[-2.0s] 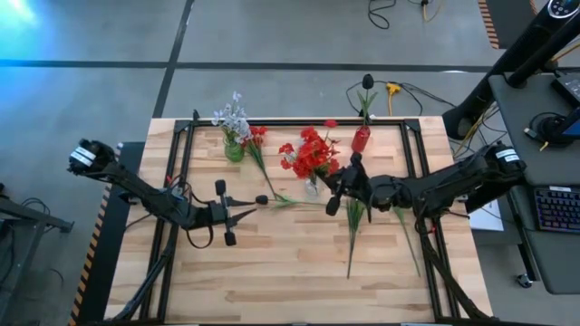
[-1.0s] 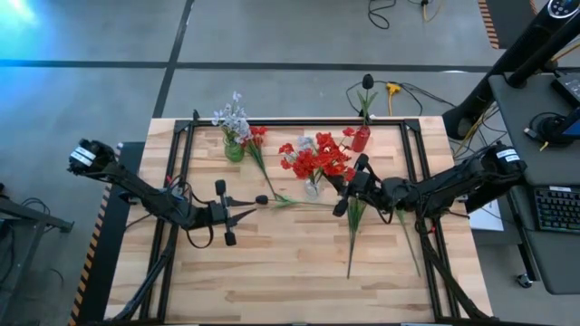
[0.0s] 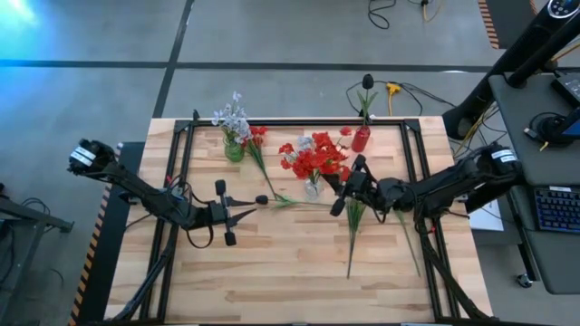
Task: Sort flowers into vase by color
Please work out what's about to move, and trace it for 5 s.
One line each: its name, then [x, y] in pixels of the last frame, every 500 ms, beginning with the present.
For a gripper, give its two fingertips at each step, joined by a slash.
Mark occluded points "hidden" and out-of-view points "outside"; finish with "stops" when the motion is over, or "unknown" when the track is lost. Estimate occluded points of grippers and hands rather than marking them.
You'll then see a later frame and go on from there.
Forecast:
red flower bunch: [327, 158] [317, 161] [315, 161] [315, 160] [316, 162] [317, 166] [319, 170] [322, 170] stops
robot's right gripper: [320, 172]/[320, 171] [315, 174]/[315, 173] [315, 176]/[315, 175] [315, 176]/[315, 176] [316, 176]/[316, 175] [315, 177]/[316, 174] [313, 181]/[318, 172] [314, 184]/[321, 172] [322, 185]/[330, 172] [332, 191]/[338, 179] [350, 209]/[356, 206]

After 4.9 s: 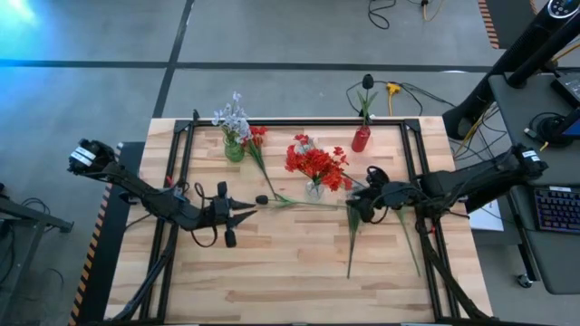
robot's left gripper: [255, 206]/[256, 210] [255, 202]/[256, 205] [264, 219]/[264, 222] [272, 220]/[273, 224] [259, 226]/[259, 228] [249, 223]/[250, 226] [247, 217]/[248, 219] [246, 215]/[247, 217] [244, 214]/[244, 216] [241, 215]/[241, 217] [239, 215]/[239, 218]
robot's right gripper: [347, 202]/[353, 195] [355, 222]/[362, 219] [359, 235]/[366, 229] [383, 224]/[392, 216] [395, 218]/[407, 212] [398, 218]/[410, 212] [390, 221]/[402, 215] [392, 221]/[403, 215] [392, 218]/[403, 212] [392, 217]/[400, 210] [385, 222]/[398, 216]

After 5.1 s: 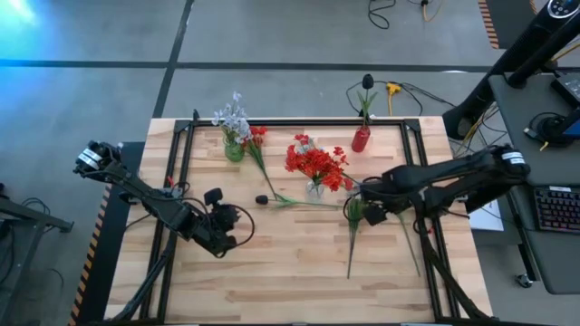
pale blue flower bunch with green leaves: [356, 218] [356, 218] [357, 219] [357, 219] [359, 217] [361, 207] [361, 194] [362, 180] [368, 158] [346, 176] [316, 203]
robot's left gripper: [240, 213]/[240, 215] [242, 209]/[243, 211] [244, 206]/[245, 208] [244, 208]/[245, 210] [247, 214]/[248, 216] [246, 231]/[247, 233] [242, 251]/[242, 254] [257, 256]/[256, 259] [263, 241]/[263, 244] [264, 238]/[264, 240] [263, 229]/[263, 236]
robot's right gripper: [379, 219]/[392, 213] [356, 219]/[367, 213] [349, 229]/[362, 223] [350, 229]/[359, 225] [358, 227]/[358, 227] [368, 226]/[368, 225] [363, 207]/[363, 207] [365, 202]/[365, 201] [368, 182]/[368, 181] [356, 183]/[356, 183] [324, 230]/[324, 230]

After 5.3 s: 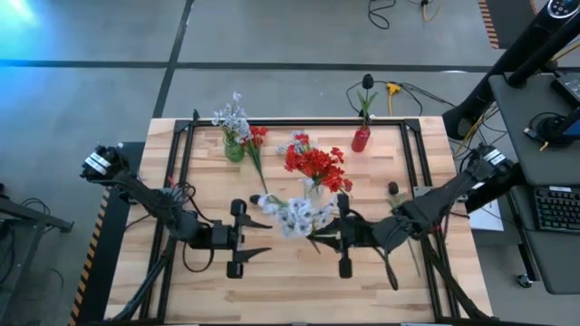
pale blue flower bunch with green leaves: [298, 219] [270, 247] [264, 243] [256, 230] [229, 189] [204, 151] [194, 135] [188, 120] [186, 114] [186, 111] [187, 108]
robot's left gripper: [272, 229]/[271, 248] [286, 233]/[286, 255] [287, 235]/[288, 246] [286, 227]/[286, 228] [251, 175]/[251, 176] [218, 140]/[218, 140] [214, 136]/[214, 136] [204, 122]/[204, 122] [200, 114]/[200, 114] [201, 111]/[202, 111] [204, 110]/[205, 110]
robot's right gripper: [307, 236]/[307, 235] [285, 249]/[285, 248] [280, 243]/[280, 243] [285, 244]/[285, 232] [301, 238]/[302, 220] [303, 235]/[304, 218] [304, 233]/[305, 216] [304, 231]/[305, 214] [303, 230]/[305, 213] stops

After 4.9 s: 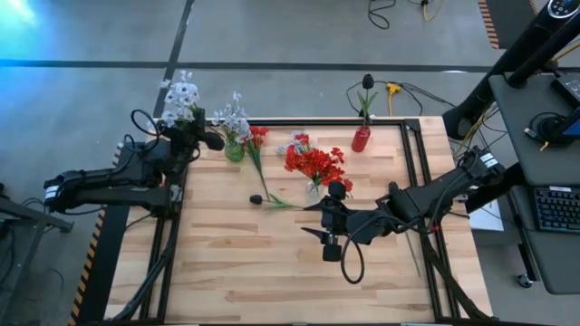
pale blue flower bunch with green leaves: [186, 108] [192, 110] [198, 110] [203, 111] [206, 114] [213, 123] [216, 126] stops
robot's left gripper: [203, 109]/[203, 109] [209, 111]/[209, 111] [214, 113]/[214, 113] [216, 114]/[216, 114] [214, 113]/[218, 115] [211, 113]/[221, 116] [208, 117]/[225, 123] [209, 122]/[226, 130] [213, 133]/[228, 143] [215, 148]/[228, 157] [209, 153]/[223, 162]
robot's right gripper: [302, 226]/[304, 210] [302, 225]/[304, 209] [302, 224]/[304, 208] [302, 224]/[304, 208] [302, 224]/[304, 208] [302, 224]/[304, 208] [302, 224]/[304, 208] [302, 224]/[304, 208] [301, 224]/[304, 208] [302, 224]/[305, 208] [317, 220]/[322, 206]

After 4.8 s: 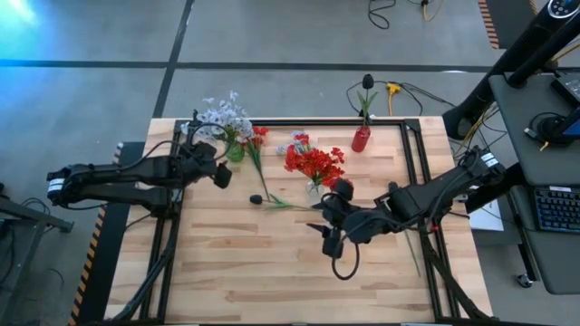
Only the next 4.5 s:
robot's left gripper: [213, 151]/[226, 161] [214, 167]/[226, 177] [218, 160]/[229, 176] [186, 112]/[204, 124] [193, 113]/[205, 120] [201, 116]/[210, 121] [203, 117]/[211, 124] [221, 147]/[228, 156] [236, 173]/[241, 183] [241, 200]/[246, 209]
robot's right gripper: [309, 223]/[312, 208] [332, 215]/[339, 203] [333, 215]/[339, 202] [330, 214]/[336, 201] [329, 215]/[334, 201] [328, 213]/[334, 199] [345, 219]/[353, 208] [365, 225]/[375, 216] [343, 227]/[349, 216] [331, 219]/[335, 208]

